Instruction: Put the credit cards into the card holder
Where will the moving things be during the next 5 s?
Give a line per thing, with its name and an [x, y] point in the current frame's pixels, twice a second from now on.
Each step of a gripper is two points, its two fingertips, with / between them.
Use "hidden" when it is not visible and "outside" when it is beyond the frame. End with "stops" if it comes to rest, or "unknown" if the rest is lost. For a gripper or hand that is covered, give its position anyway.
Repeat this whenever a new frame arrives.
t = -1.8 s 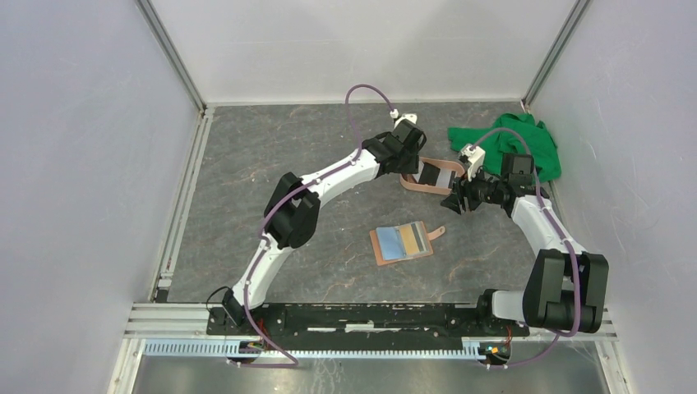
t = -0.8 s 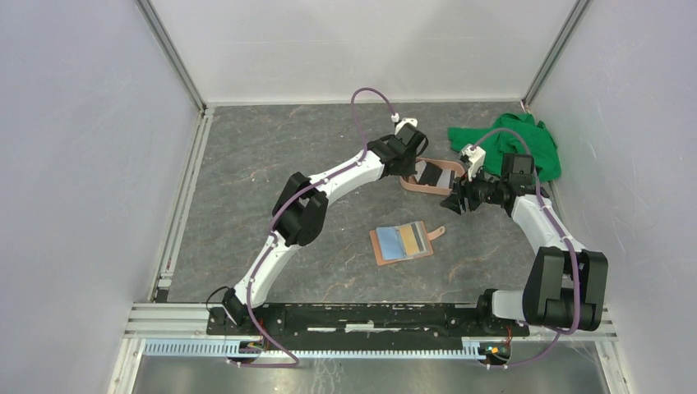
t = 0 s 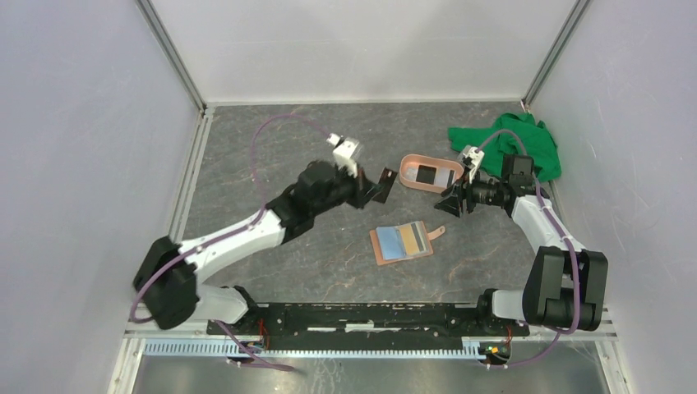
black credit card: [386, 185] [363, 250] [378, 253] [389, 254] [391, 250] [393, 246] [394, 246] [394, 244] [398, 239] [403, 239] [405, 238]
robot's left gripper: [381, 188]/[381, 188] [359, 252]/[359, 252] [382, 250]/[382, 250] [385, 253]/[385, 253] [383, 249]/[383, 249] [395, 238]/[395, 238] [390, 248]/[390, 248] [390, 247]/[390, 247] [395, 241]/[395, 241] [401, 241]/[401, 241] [402, 239]/[402, 239]
robot's right gripper: [435, 204]/[441, 194] [429, 212]/[434, 202] [420, 227]/[423, 220] [415, 232]/[419, 226] stops

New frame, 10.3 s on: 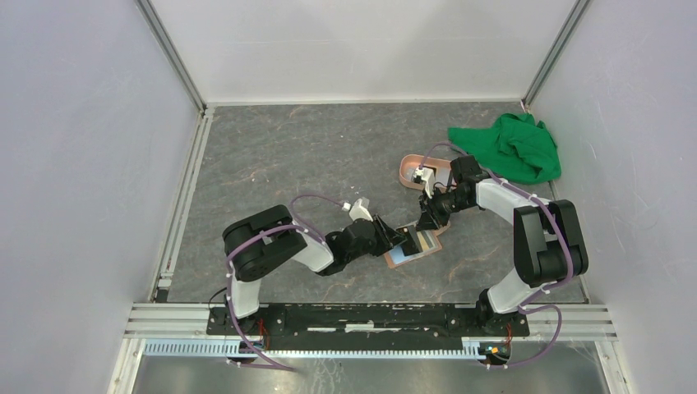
black credit card: [408, 241] [409, 241] [412, 243] [413, 244] [414, 244] stops
robot's left gripper: [402, 240]/[405, 238] [403, 243]/[406, 242] [410, 246]/[412, 246] [408, 247]/[412, 246] [403, 250]/[404, 250] [408, 253]/[408, 253] [410, 254]/[410, 254] [418, 250]/[418, 250] [421, 247]/[421, 247] [419, 241]/[419, 241] [418, 232]/[418, 232]
robot's right gripper: [416, 228]/[417, 225] [416, 228]/[417, 225] [416, 228]/[418, 225] [425, 222]/[427, 218] [427, 221]/[429, 218] [431, 220]/[433, 217] [436, 222]/[438, 220] [433, 225]/[434, 224] [432, 226]/[433, 224] [430, 227]/[431, 225] [427, 230]/[428, 228]

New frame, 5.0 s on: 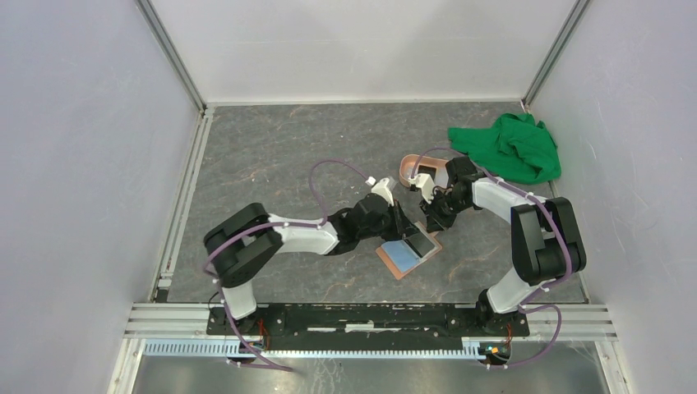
robot's left gripper: [417, 231]/[418, 231] [407, 241]/[407, 241] [407, 245]/[407, 245] [403, 241]/[403, 241] [361, 236]/[371, 237] [331, 238]/[346, 237] [341, 250]/[354, 249] [345, 256]/[357, 255] [349, 255]/[364, 251] [346, 244]/[361, 240] [340, 240]/[356, 236]
robot's right gripper: [427, 230]/[428, 228] [427, 231]/[428, 229] [427, 231]/[428, 229] [427, 231]/[428, 228] [429, 214]/[431, 211] [440, 201]/[446, 191] [437, 208]/[449, 188] [433, 216]/[444, 196] [441, 200]/[455, 184] [437, 152]/[443, 147] [431, 171]/[439, 166]

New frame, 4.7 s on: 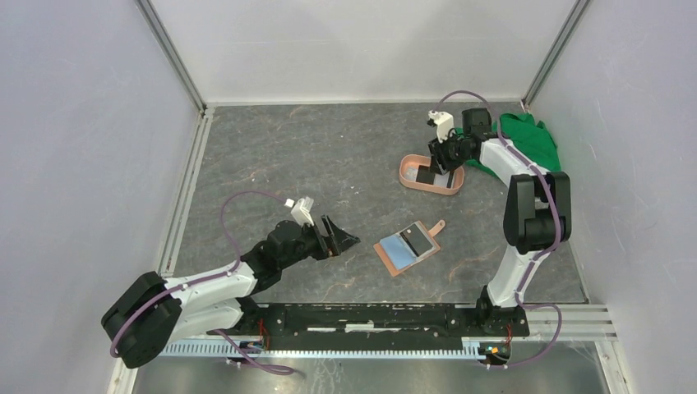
black credit card: [426, 174] [426, 174] [417, 196] stops
salmon oval tray: [431, 174] [431, 174] [425, 192] [423, 197] stops
robot's right gripper: [432, 170]/[439, 165] [420, 179]/[424, 176] [406, 202]/[407, 198] [422, 186]/[430, 172] [424, 183]/[437, 168] [426, 189]/[439, 175] [423, 192]/[438, 180] [424, 190]/[431, 183] [417, 191]/[424, 184] [408, 199]/[418, 187] [406, 202]/[417, 189]

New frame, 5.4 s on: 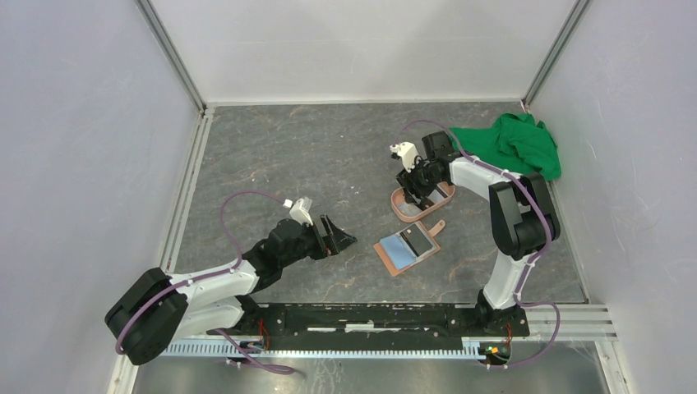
black credit card: [417, 197] [418, 194] [422, 189] [428, 186] [432, 178] [425, 185] [405, 210] [400, 214] [393, 214] [382, 213] [383, 217]
robot's left gripper: [337, 243]/[354, 239] [338, 243]/[355, 238] [340, 241]/[356, 236] [340, 241]/[356, 236] [342, 238]/[357, 234] [359, 225]/[371, 232] [374, 216]/[385, 221] [390, 207]/[396, 209] [388, 208]/[388, 208] [377, 207]/[377, 207] [379, 209]/[379, 209]
robot's right gripper: [407, 200]/[416, 190] [410, 197]/[416, 190] [415, 190]/[418, 185] [423, 182]/[423, 182] [429, 171]/[429, 171] [429, 170]/[429, 170] [409, 195]/[409, 195] [400, 203]/[400, 203] [398, 198]/[398, 192] [393, 219]/[391, 210] [390, 219]/[389, 215]

